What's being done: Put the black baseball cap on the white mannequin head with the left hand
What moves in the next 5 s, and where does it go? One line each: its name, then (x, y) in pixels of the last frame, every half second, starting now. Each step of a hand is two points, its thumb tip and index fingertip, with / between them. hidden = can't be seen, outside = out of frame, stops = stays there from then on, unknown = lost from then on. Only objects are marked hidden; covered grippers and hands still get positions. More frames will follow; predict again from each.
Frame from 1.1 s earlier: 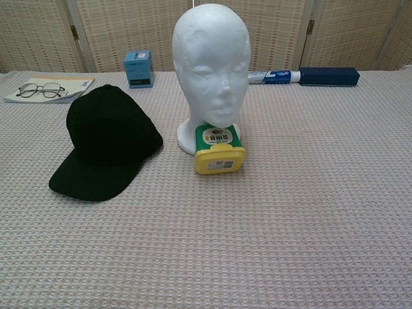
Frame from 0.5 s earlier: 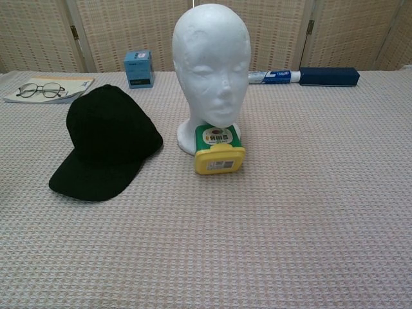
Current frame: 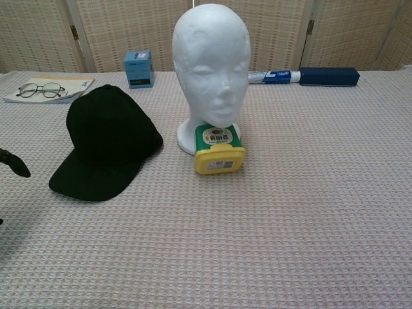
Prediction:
black baseball cap: (105, 143) (105, 143) (105, 143) (105, 143) (105, 143) (104, 136) (103, 123) (98, 105) (75, 63) (51, 17) hidden
left robot hand: (3, 221)/(29, 176) (40, 214)/(59, 172) (68, 214)/(75, 171) (78, 206)/(86, 167) (84, 200)/(90, 171) (84, 189)/(85, 170) (80, 176)/(78, 164) (64, 149)/(59, 139) (31, 103)/(23, 94) outside outside

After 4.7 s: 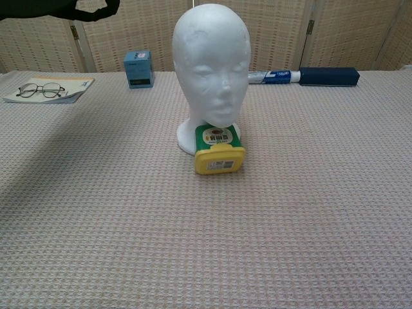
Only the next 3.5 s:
black baseball cap: (45, 3) hidden (196, 0) (212, 4) (215, 18) (206, 36) (202, 49) (205, 56)
left robot hand: outside outside outside (159, 15)/(152, 4) (163, 41)/(157, 31) (155, 75)/(149, 64) (147, 98)/(159, 42) (119, 118)/(139, 51)

